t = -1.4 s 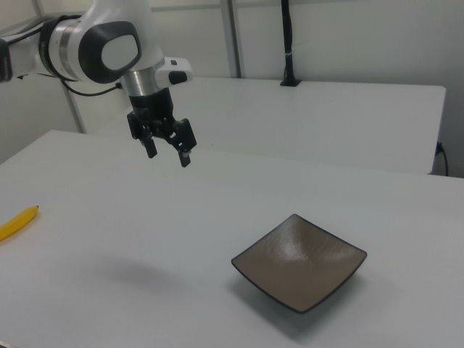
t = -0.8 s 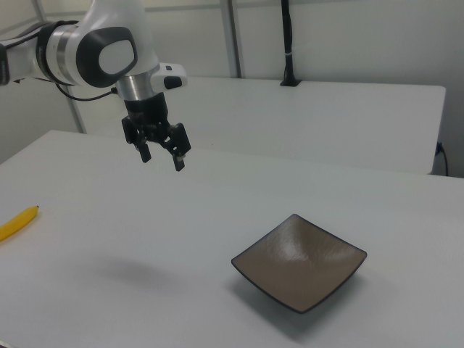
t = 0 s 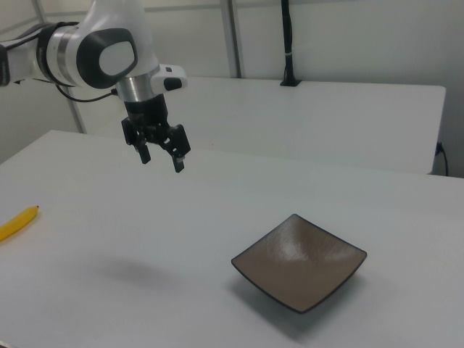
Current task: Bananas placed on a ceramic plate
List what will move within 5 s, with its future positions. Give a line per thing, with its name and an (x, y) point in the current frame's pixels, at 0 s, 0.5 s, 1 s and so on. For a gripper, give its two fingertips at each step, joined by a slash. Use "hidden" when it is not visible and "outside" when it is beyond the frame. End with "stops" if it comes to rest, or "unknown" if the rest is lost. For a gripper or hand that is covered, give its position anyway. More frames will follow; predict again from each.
yellow banana: (14, 225) (14, 225) (14, 225) (14, 225) (14, 225) (14, 225) (14, 225) (12, 227) (12, 227) (36, 219) (60, 210)
gripper: (180, 170)/(150, 162) (164, 173)/(135, 165) (95, 165)/(70, 157) (35, 178)/(13, 167) (8, 197)/outside (9, 216)/outside (11, 231)/outside (10, 239)/outside (7, 237)/(0, 233) (20, 220)/(13, 215) (52, 207)/(44, 205)

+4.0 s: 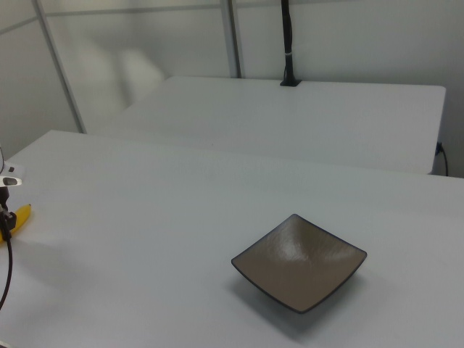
yellow banana: (11, 228) (35, 219) (60, 210) (93, 204) (153, 206) (202, 215) (238, 228) (268, 242) (297, 256) (303, 261) (303, 262)
gripper: (7, 238)/(0, 233) (19, 221)/(12, 216) (50, 207)/(42, 205) (109, 202)/(99, 202) (169, 203)/(158, 203) (216, 214)/(204, 213) (256, 225)/(243, 223) (282, 234)/(262, 230) (284, 231)/(246, 225) (245, 209)/(211, 201) (187, 179)/(155, 172)

